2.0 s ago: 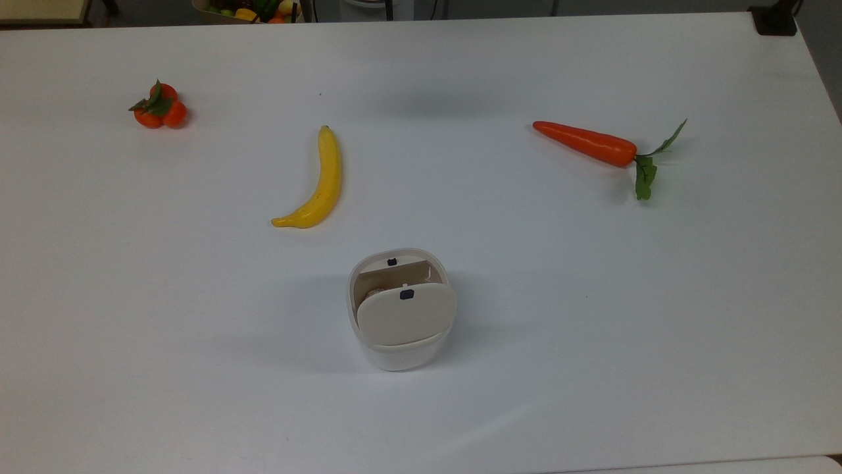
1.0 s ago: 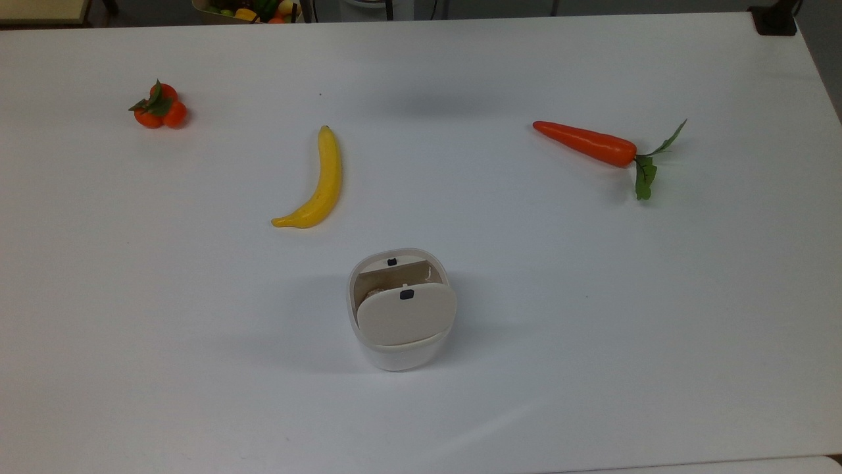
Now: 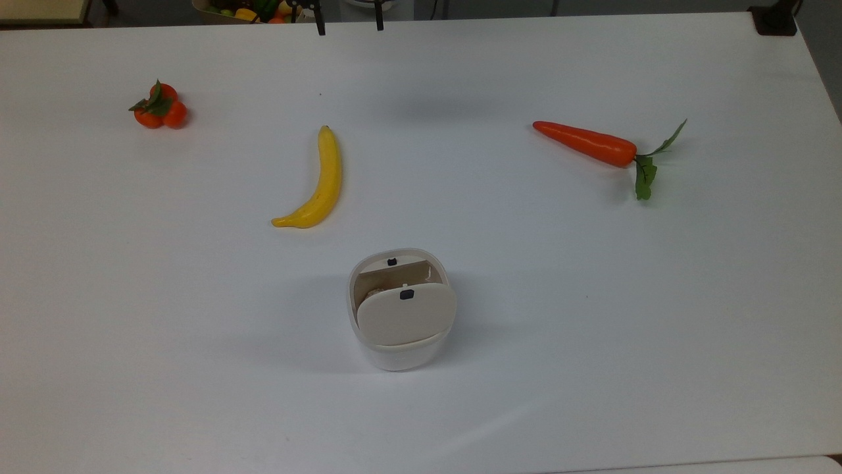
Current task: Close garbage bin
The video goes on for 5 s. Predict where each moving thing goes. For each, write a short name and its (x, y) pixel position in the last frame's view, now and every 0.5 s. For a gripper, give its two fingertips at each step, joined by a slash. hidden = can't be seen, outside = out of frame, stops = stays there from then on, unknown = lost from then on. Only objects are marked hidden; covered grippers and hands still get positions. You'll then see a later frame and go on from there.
gripper: (325, 33)/(377, 29) (346, 39)/(358, 39) (359, 40)/(360, 40) (359, 83)/(359, 83) (350, 132)/(351, 132) (372, 190)/(373, 190) (389, 245)/(389, 245) (398, 286)/(399, 286) (402, 304)/(403, 304) (401, 308)/(402, 308) (398, 301)/(399, 301)

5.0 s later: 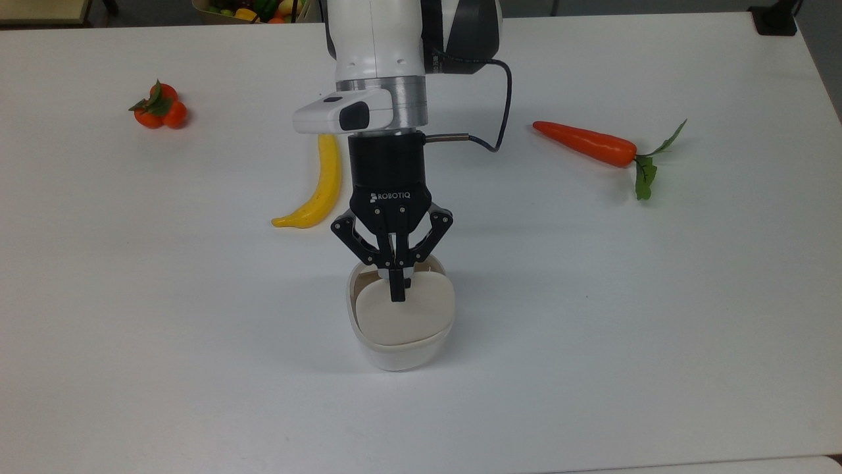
gripper: (398, 300)/(399, 300) (387, 270)/(388, 270) stops

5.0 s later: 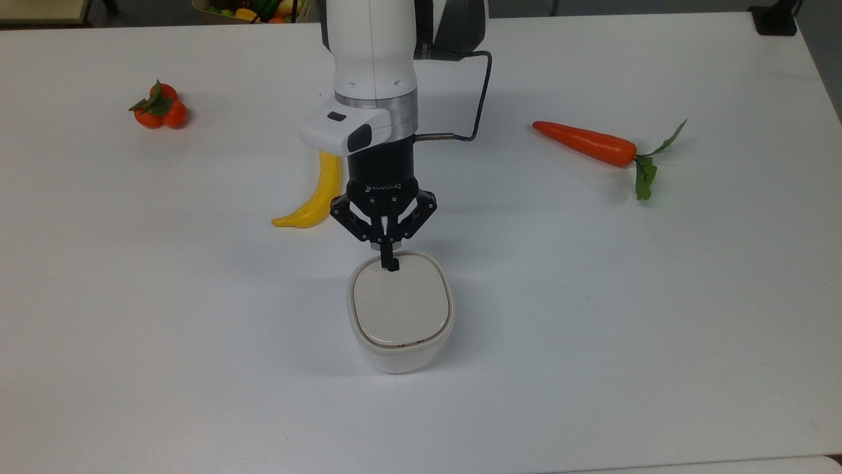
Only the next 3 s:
gripper: (388, 267)/(389, 266) (390, 274)/(391, 274) (388, 270)/(388, 270) (362, 197)/(384, 196) (324, 80)/(397, 77) (312, 4)/(385, 1) (310, 14)/(383, 11)

